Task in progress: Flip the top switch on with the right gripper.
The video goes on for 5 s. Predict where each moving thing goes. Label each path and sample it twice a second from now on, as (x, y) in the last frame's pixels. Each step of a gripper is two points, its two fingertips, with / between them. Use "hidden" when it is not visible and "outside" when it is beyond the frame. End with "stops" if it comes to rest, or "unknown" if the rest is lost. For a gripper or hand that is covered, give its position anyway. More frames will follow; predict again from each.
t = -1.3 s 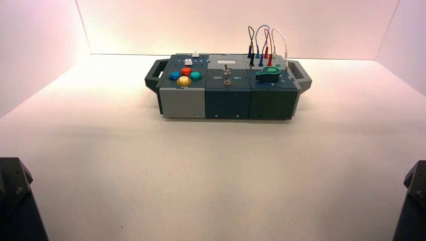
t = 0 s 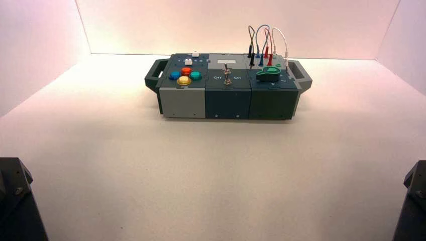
robot's left gripper: outside outside (117, 23)/(117, 23) (137, 58)/(137, 58) (153, 55)/(153, 55) (161, 66)/(161, 66) (163, 69)/(163, 69) stops
robot's right gripper: outside outside outside (234, 31)/(235, 31) (223, 43)/(224, 43) (219, 50)/(220, 50) (218, 55)/(218, 56) (218, 60)/(218, 60) (222, 59)/(222, 59) (221, 61)/(222, 61) (222, 64)/(222, 64)

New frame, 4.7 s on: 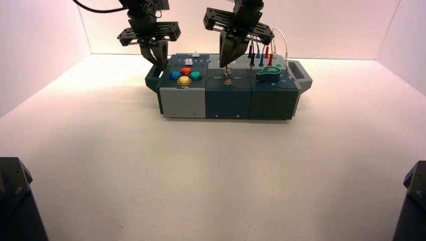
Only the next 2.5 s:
robot's left gripper: (164, 70)/(164, 70) (164, 70)/(164, 70) (163, 70)/(163, 70) (162, 67)/(162, 67) (160, 61)/(160, 61) (157, 43)/(157, 43)
robot's right gripper: (221, 64)/(221, 64) (225, 64)/(225, 64) (237, 57)/(237, 57) (240, 45)/(240, 45) (244, 47)/(244, 47) (245, 39)/(245, 39)

